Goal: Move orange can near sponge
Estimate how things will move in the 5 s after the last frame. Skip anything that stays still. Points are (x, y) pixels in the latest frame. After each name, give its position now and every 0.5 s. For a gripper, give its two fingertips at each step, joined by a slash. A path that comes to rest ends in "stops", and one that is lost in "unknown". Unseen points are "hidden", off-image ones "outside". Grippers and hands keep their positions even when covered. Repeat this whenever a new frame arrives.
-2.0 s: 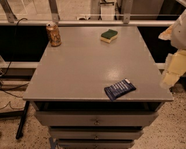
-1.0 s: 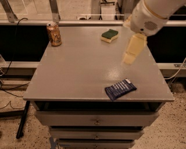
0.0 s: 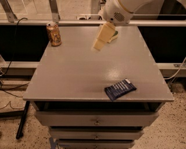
orange can: (54, 35) (54, 35) (54, 35) (54, 35) (54, 35) (53, 35) (52, 35) (53, 33) (54, 31) (51, 33) (52, 34)
robot gripper with yellow fingers: (94, 51)/(95, 42) (78, 42)/(79, 34) (62, 34)/(64, 28) (49, 34)/(52, 27) (39, 38)/(47, 26) (40, 43)/(48, 28) (44, 42)/(49, 30) (50, 37)/(52, 29) (56, 31)/(56, 28) (57, 30)/(57, 28) (57, 31)/(58, 29)

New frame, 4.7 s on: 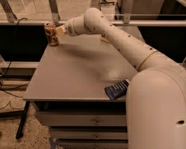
orange can: (52, 34) (52, 34) (52, 34) (52, 34) (52, 34) (52, 34) (53, 33) (59, 31) (73, 26) (85, 23) (92, 23)
robot gripper with yellow fingers: (57, 31)/(58, 29) (58, 31)/(58, 29) (54, 33)/(57, 28) (49, 36)/(54, 27) (42, 37)/(50, 26) (40, 36)/(48, 26) (43, 34)/(49, 27) (51, 30)/(55, 26) (65, 25)/(69, 21) (79, 21)/(82, 18) (85, 22)/(88, 18)

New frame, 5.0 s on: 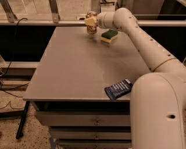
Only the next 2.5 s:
orange can: (92, 23) (94, 25) (96, 26) stops
robot gripper with yellow fingers: (85, 22)/(88, 18) (88, 23)/(91, 19) (87, 25)/(92, 19) (86, 27)/(92, 19) (90, 29)/(96, 20) (103, 32)/(108, 22)

